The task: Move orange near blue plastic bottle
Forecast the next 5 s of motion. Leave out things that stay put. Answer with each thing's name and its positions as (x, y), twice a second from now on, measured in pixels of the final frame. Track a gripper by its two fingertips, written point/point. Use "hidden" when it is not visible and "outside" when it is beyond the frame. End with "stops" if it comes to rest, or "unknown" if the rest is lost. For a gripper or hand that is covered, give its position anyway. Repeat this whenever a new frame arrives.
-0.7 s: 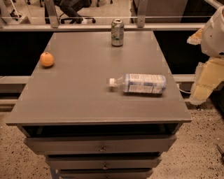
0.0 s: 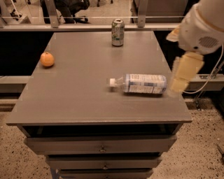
robot gripper with yellow fingers: (172, 95)/(171, 84) (144, 87)/(143, 77) (116, 79)/(115, 69) (95, 74)/(97, 64) (75, 69)/(78, 59) (57, 65)/(61, 55) (43, 64)/(49, 54) (36, 66)/(42, 56) (32, 68)/(39, 58) (35, 66)/(40, 58) (39, 63)/(43, 57)

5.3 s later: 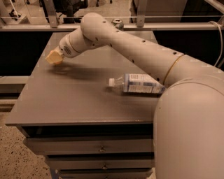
orange: (56, 58) (74, 59) (87, 66) (92, 72) (96, 77) (98, 80) (100, 79) (101, 77) (101, 73) (100, 77) (100, 78)
robot gripper with yellow fingers: (47, 60)/(50, 54) (64, 61)/(67, 55) (77, 69)/(81, 62) (82, 75)/(85, 68) (85, 81)/(89, 73) (88, 84)/(91, 76) (89, 89)/(93, 78) (90, 95)/(94, 79) (93, 96)/(97, 80) (99, 95)/(104, 79) (110, 89)/(114, 77)

